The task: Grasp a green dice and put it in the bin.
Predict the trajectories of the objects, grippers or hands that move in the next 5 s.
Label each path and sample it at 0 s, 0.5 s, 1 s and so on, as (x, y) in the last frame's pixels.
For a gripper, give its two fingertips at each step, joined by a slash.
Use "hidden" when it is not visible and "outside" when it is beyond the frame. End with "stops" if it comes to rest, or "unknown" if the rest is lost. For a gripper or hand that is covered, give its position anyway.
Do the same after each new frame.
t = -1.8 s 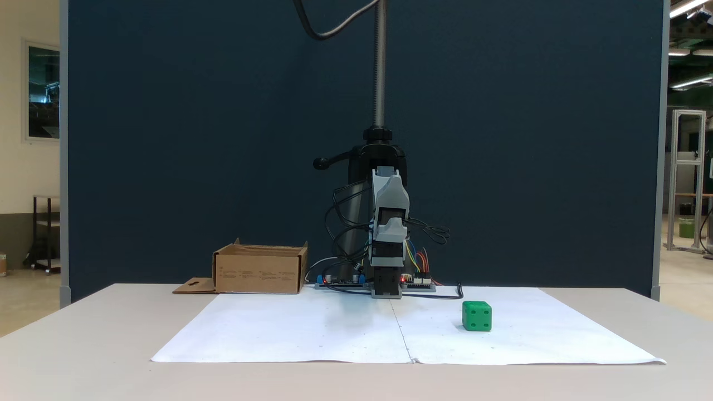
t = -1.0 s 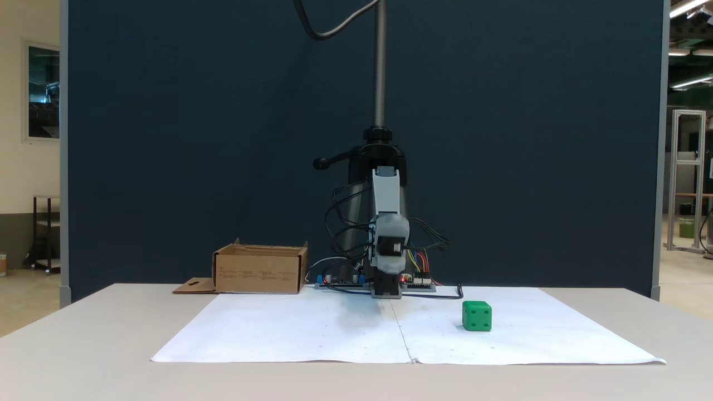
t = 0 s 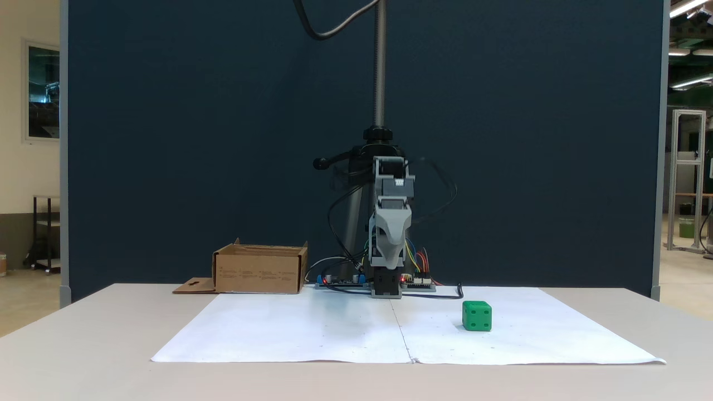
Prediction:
gripper: (399, 195)/(400, 228) (458, 180)/(436, 206) (528, 194)/(494, 216) (559, 214)/(522, 233) (563, 247)/(524, 260) (560, 257)/(522, 268) (561, 279)/(522, 286) (557, 295)/(517, 300) (556, 311)/(516, 314) (560, 324)/(519, 326) (560, 326)/(519, 329)

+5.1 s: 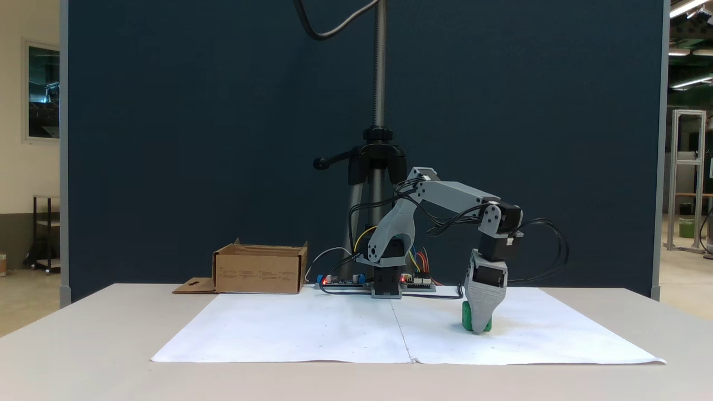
green dice: (477, 316) (474, 314) (458, 301) (390, 274) (302, 242) hidden hidden hidden hidden hidden hidden
gripper: (558, 328)/(519, 330) (549, 330)/(519, 332) (540, 332)/(518, 334) (421, 262)/(405, 270) (249, 217)/(258, 230) (204, 197)/(217, 210) (222, 198)/(230, 209) (215, 211)/(226, 226) (210, 196)/(222, 214) (223, 129)/(236, 159) (351, 110)/(350, 150)

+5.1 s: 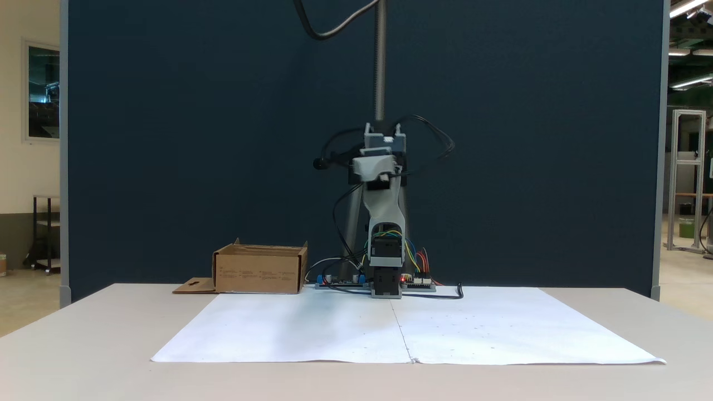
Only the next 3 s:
gripper: (374, 120)/(372, 161) (382, 170)/(381, 208) (392, 205)/(391, 241) (397, 208)/(396, 244) (396, 182)/(397, 215) (394, 162)/(396, 191) unknown

